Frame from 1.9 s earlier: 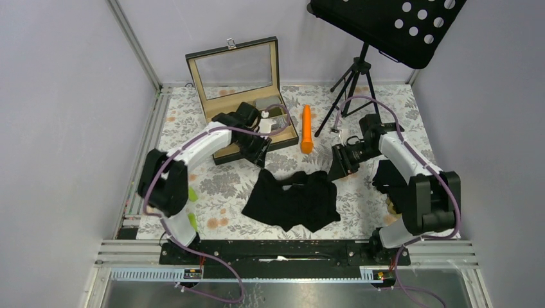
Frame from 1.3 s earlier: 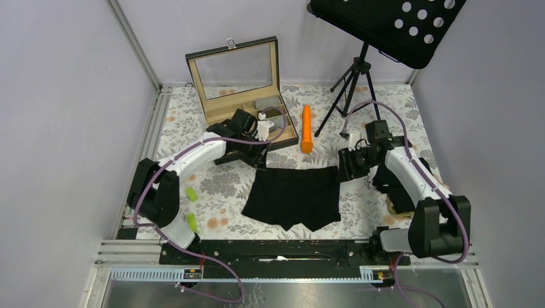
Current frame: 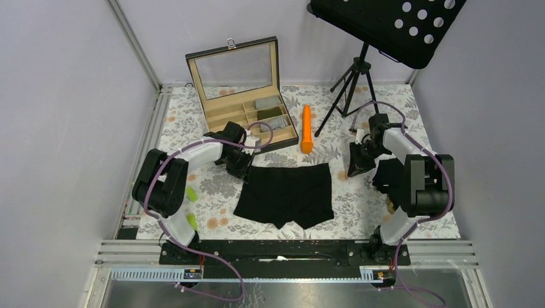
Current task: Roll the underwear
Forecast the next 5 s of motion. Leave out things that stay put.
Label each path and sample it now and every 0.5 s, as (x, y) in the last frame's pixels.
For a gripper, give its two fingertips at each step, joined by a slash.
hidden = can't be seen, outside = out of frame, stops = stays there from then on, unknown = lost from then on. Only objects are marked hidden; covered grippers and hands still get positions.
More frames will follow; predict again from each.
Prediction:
robot's left gripper: (246, 181)/(248, 182) (251, 172)/(254, 173) (249, 176)/(250, 177) (249, 176)/(251, 177) (249, 176)/(252, 177) (250, 176)/(252, 177) (249, 177)/(251, 178) (249, 177)/(251, 178) (251, 177)/(253, 178) (254, 168)/(256, 169) (252, 169)/(254, 170)
robot's right gripper: (348, 175)/(349, 175) (323, 186)/(325, 185) (340, 186)/(340, 186) (329, 189)/(332, 187) (331, 201)/(333, 195) (324, 203)/(324, 198) (327, 198)/(327, 198) (345, 205)/(345, 205) (344, 198)/(346, 189) (323, 171)/(323, 171) (324, 163)/(324, 163)

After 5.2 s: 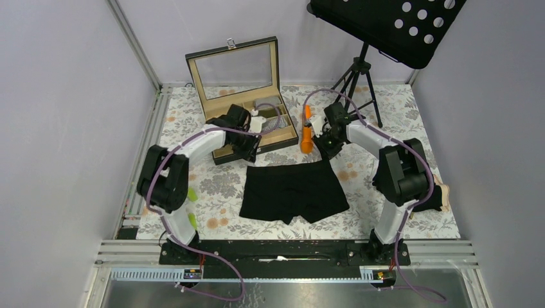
robot's left gripper: (252, 159)/(255, 161) (243, 163)/(250, 165) (246, 170)/(252, 170) (250, 169)/(251, 169) (253, 170)/(254, 170) (248, 168)/(249, 168) (248, 171)/(248, 171) (247, 171)/(248, 171) (234, 167)/(235, 167) (239, 153)/(240, 153) (267, 148)/(267, 148)
robot's right gripper: (323, 159)/(325, 158) (325, 155)/(333, 148) (322, 163)/(330, 157) (317, 167)/(323, 161) (271, 185)/(271, 179) (251, 221)/(248, 214) (233, 221)/(230, 214) (236, 215)/(235, 212) (220, 211)/(220, 211) (225, 197)/(225, 197) (262, 184)/(262, 184)

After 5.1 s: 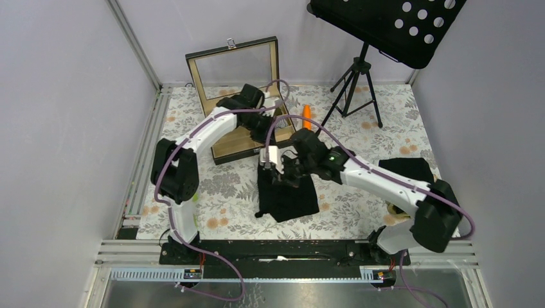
robot's left gripper: (276, 147)/(276, 147) (289, 155)/(290, 155) (296, 157)/(296, 158) (305, 157)/(309, 158) (278, 146)/(283, 148) (273, 168)/(278, 172) (266, 166)/(271, 170) stops
robot's right gripper: (273, 183)/(273, 183) (299, 197)/(299, 197) (304, 201)/(304, 201) (309, 202)/(311, 194) (316, 174)/(322, 169) (309, 171)/(314, 169) (305, 167)/(310, 166) (309, 167)/(309, 167) (317, 170)/(317, 170) (319, 179)/(324, 176) (325, 214)/(324, 206)

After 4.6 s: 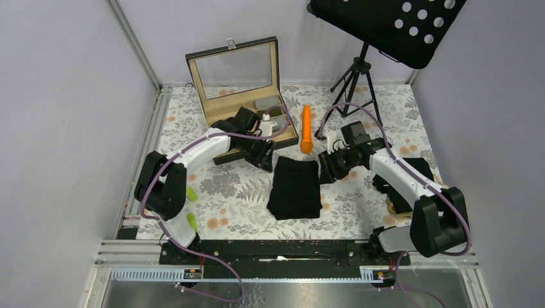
black underwear: (295, 189) (295, 189) (295, 189) (296, 191) (297, 193) (298, 194) (297, 195) (290, 195) (283, 195) (283, 195) (293, 190)
robot's left gripper: (265, 167)/(271, 170) (265, 167)/(271, 170) (262, 167)/(268, 170) (261, 166)/(267, 170) (261, 166)/(267, 169) (268, 172)/(272, 174) (281, 201)/(282, 203) (273, 198)/(273, 200) (265, 176)/(266, 184) (259, 195)/(263, 199) (263, 169)/(267, 175)
robot's right gripper: (320, 182)/(325, 179) (324, 215)/(323, 207) (319, 211)/(318, 205) (318, 208)/(318, 208) (317, 219)/(317, 219) (315, 197)/(316, 193) (314, 170)/(314, 170) (322, 172)/(322, 172) (317, 170)/(317, 170) (291, 165)/(291, 165) (308, 168)/(308, 168)

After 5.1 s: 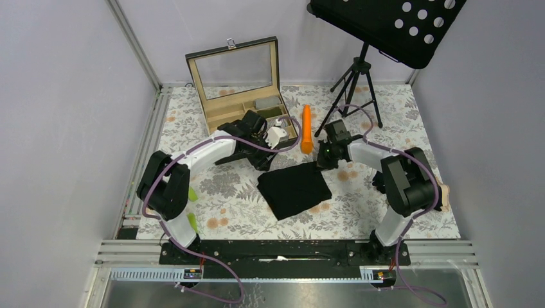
robot's left gripper: (264, 164)/(268, 170) (264, 165)/(268, 170) (259, 177)/(262, 182) (258, 142)/(275, 157) (258, 161)/(271, 172) (257, 161)/(266, 173) (264, 194)/(263, 206) (270, 207)/(267, 216) (269, 205)/(265, 213) (266, 205)/(266, 206) (265, 194)/(265, 194)
robot's right gripper: (316, 169)/(316, 169) (317, 162)/(320, 163) (320, 175)/(325, 169) (332, 205)/(331, 194) (329, 204)/(326, 194) (327, 198)/(326, 197) (317, 206)/(317, 205) stops

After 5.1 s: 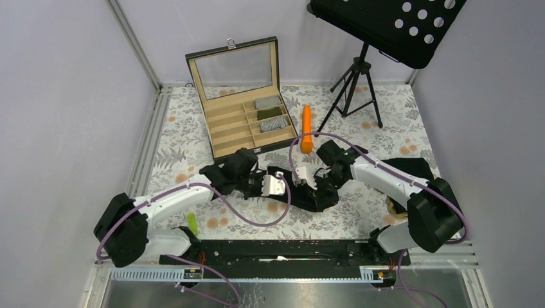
black underwear: (299, 189) (297, 183) (295, 177) (293, 173) (291, 169) (291, 169) (291, 169) (285, 190) stops
robot's left gripper: (267, 191)/(267, 192) (275, 173)/(275, 173) (276, 162)/(276, 162) (274, 161)/(274, 161) (275, 157)/(275, 158) (276, 154)/(277, 158) (274, 144)/(277, 150) (272, 155)/(275, 163) (283, 172)/(285, 178) (266, 176)/(269, 183) (287, 155)/(289, 162)
robot's right gripper: (318, 210)/(318, 209) (322, 196)/(322, 195) (321, 179)/(321, 179) (318, 173)/(318, 173) (316, 170)/(317, 168) (316, 162)/(321, 157) (320, 167)/(321, 166) (311, 203)/(314, 202) (320, 185)/(325, 184) (324, 172)/(332, 164) (325, 174)/(333, 167)

